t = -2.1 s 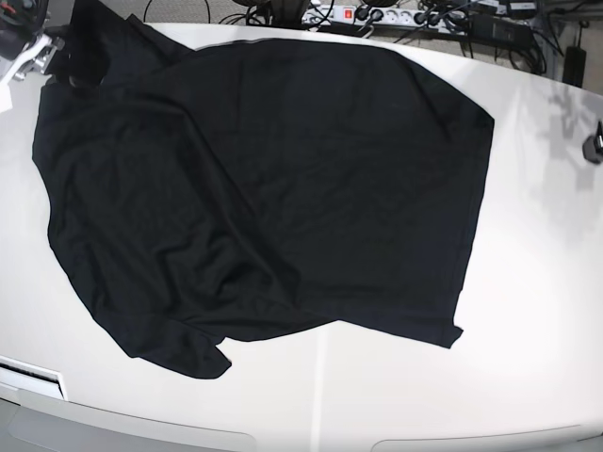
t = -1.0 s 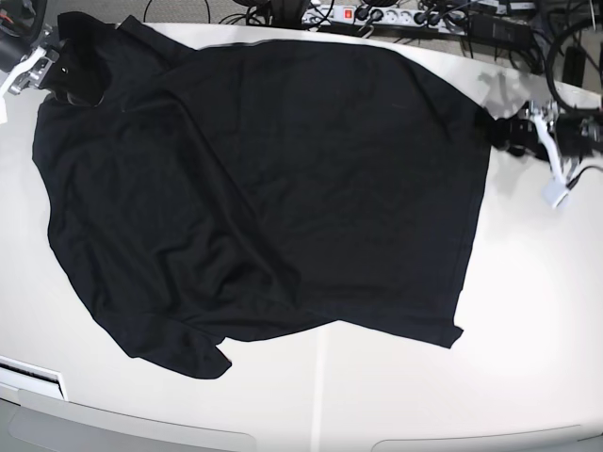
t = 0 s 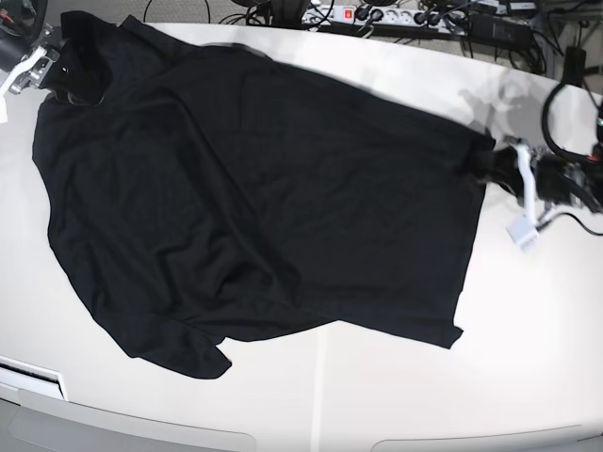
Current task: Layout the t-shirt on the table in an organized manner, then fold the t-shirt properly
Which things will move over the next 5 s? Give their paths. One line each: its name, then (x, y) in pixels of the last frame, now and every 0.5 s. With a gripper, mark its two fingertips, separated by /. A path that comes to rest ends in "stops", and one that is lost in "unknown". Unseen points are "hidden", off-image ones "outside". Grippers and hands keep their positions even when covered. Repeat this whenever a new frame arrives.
black t-shirt: (243, 196) (242, 194) (241, 193) (241, 193) (241, 193) (241, 193) (241, 193) (241, 193) (241, 193) (242, 188) (245, 178)
robot's left gripper: (479, 167)/(479, 166) (474, 165)/(474, 165) (474, 163)/(474, 162) (474, 161)/(474, 161) (473, 159)/(473, 159) (469, 159)/(469, 159) (469, 159)/(469, 159) (469, 159)/(469, 159) (469, 159)/(469, 159) (500, 192)/(500, 192) (524, 163)/(524, 163)
robot's right gripper: (99, 101)/(84, 104) (97, 95)/(78, 103) (77, 75)/(53, 75) (74, 84)/(52, 74) (51, 83)/(35, 70) (66, 85)/(51, 70) (62, 91)/(46, 75) (63, 98)/(49, 80) (76, 87)/(68, 78) (64, 85)/(63, 85) (50, 84)/(49, 84)

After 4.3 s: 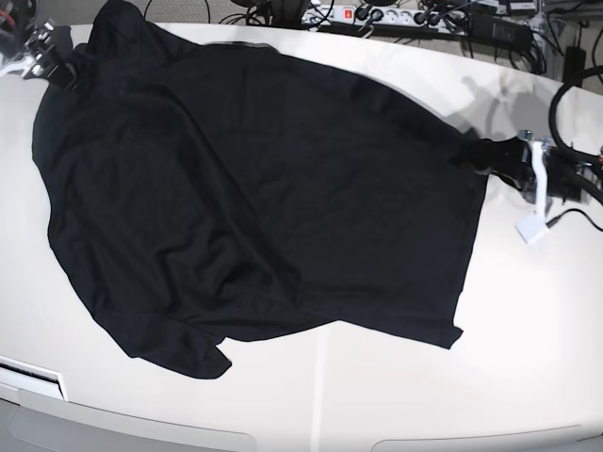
black t-shirt: (241, 193) (244, 183) (246, 173) (249, 167) (250, 167) (250, 167) (250, 167) (250, 167) (247, 167) (248, 158) (252, 144)
robot's left gripper: (474, 160)/(474, 160) (513, 201)/(513, 201) (553, 134)/(553, 134) (559, 72)/(559, 72) (538, 80)/(525, 72) (546, 95)/(531, 95) (512, 85)/(496, 82) (483, 70)/(472, 67) (480, 90)/(480, 89) (487, 63)/(486, 62) (508, 70)/(507, 69)
robot's right gripper: (73, 88)/(72, 87) (55, 82)/(54, 81) (51, 66)/(50, 66) (42, 52)/(40, 53) (49, 48)/(47, 49) (49, 51)/(48, 51) (50, 52)/(48, 53) (50, 52)/(48, 53) (50, 55)/(48, 56) (46, 45)/(44, 46) (22, 34)/(20, 34)

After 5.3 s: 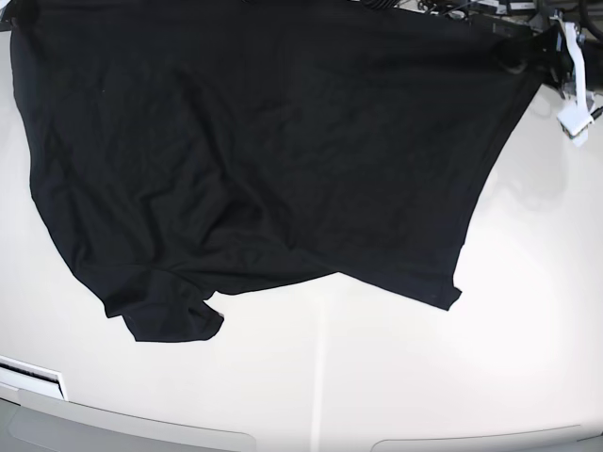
black t-shirt: (253, 142) (246, 171) (242, 184) (240, 188) (240, 189) (239, 189) (238, 189) (237, 188) (237, 188) (238, 189) (240, 193)
robot's left gripper: (508, 60)/(507, 59) (520, 108)/(519, 107) (524, 164)/(523, 163) (512, 174)/(511, 173) (500, 197)/(499, 196) (512, 208)/(488, 190) stops
robot's right gripper: (33, 25)/(31, 25) (29, 76)/(26, 76) (39, 118)/(37, 119) (42, 127)/(39, 127) (41, 137)/(38, 137) (41, 147)/(19, 143) (77, 93)/(52, 89) (97, 78)/(75, 67) (137, 71)/(125, 62) (152, 65)/(140, 57) (161, 96)/(159, 96)

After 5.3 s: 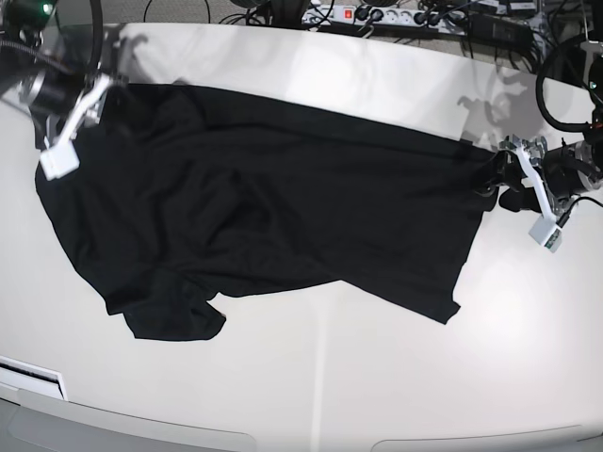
black t-shirt: (242, 197) (242, 197) (242, 197) (242, 197) (242, 197) (245, 194) (255, 175) (256, 163) (256, 150) (256, 140) (256, 140)
robot's left gripper: (511, 202)/(484, 185) (511, 202)/(484, 185) (511, 202)/(485, 185) (496, 192)/(495, 192) (471, 174)/(470, 174) (471, 157)/(471, 157) (487, 106)/(487, 106) (485, 83)/(485, 83) (506, 150)/(494, 139) (534, 229)/(515, 225) (515, 221)/(500, 227)
robot's right gripper: (151, 127)/(150, 127) (138, 189)/(136, 190) (122, 239)/(95, 237) (110, 168)/(109, 168) (111, 155)/(110, 156) (117, 128)/(116, 128) (123, 91)/(122, 92) (118, 69)/(117, 70) (112, 99)/(103, 104) (113, 110)/(103, 115) (115, 117)/(105, 121)

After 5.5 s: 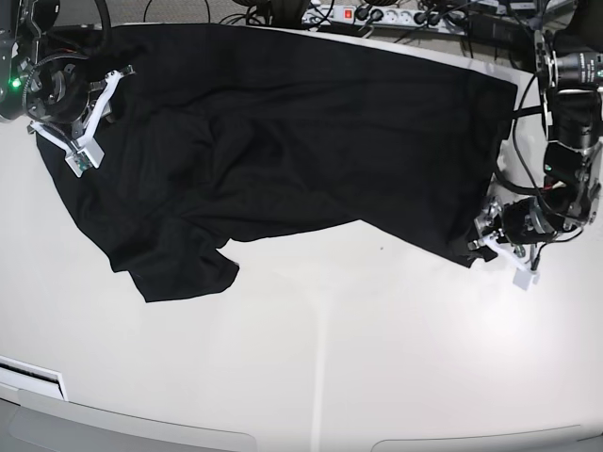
black t-shirt: (256, 140) (256, 140) (254, 144) (258, 149) (261, 154) (264, 158) (264, 158) (265, 159) (267, 169) (266, 185) (263, 178)
robot's left gripper: (475, 233)/(459, 240) (471, 257)/(470, 257) (463, 277)/(461, 278) (461, 268)/(460, 269) (499, 236)/(498, 236) (515, 244)/(514, 244) (515, 244)/(514, 245) (514, 247)/(513, 247) (514, 278)/(513, 278) (514, 292)/(513, 292) (515, 257)/(514, 257)
robot's right gripper: (121, 118)/(111, 122) (121, 118)/(111, 122) (121, 118)/(111, 123) (123, 181)/(103, 188) (112, 262)/(88, 260) (102, 248)/(86, 239) (116, 247)/(100, 238) (126, 242)/(113, 236) (104, 260)/(102, 260) (66, 275)/(64, 275) (72, 246)/(70, 246)

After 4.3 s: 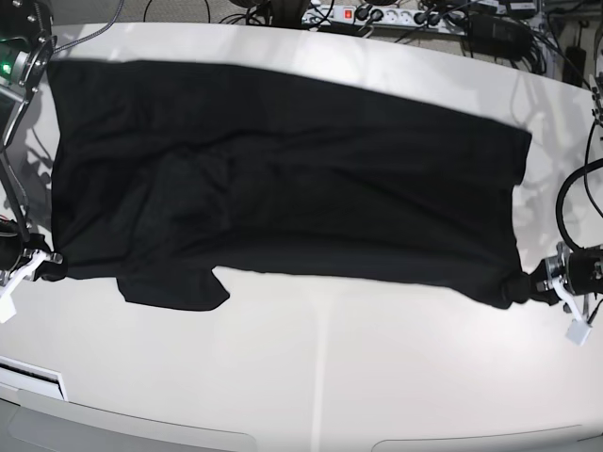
black t-shirt: (268, 184) (265, 187) (261, 165) (261, 155) (260, 146) (260, 142) (260, 142) (260, 142) (261, 141) (264, 138) (264, 132)
robot's left gripper: (514, 291)/(513, 291) (514, 281)/(513, 282) (523, 258)/(522, 258) (526, 218)/(524, 219) (518, 179)/(517, 180) (525, 182)/(510, 185) (514, 183)/(499, 186) stops
robot's right gripper: (68, 278)/(66, 278) (73, 268)/(71, 268) (60, 226)/(58, 226) (58, 195)/(56, 196) (60, 165)/(59, 165) (66, 198)/(48, 201) (104, 235)/(88, 228) (145, 231)/(130, 223) (140, 230)/(139, 229) (142, 196)/(141, 197) (153, 70)/(151, 71)

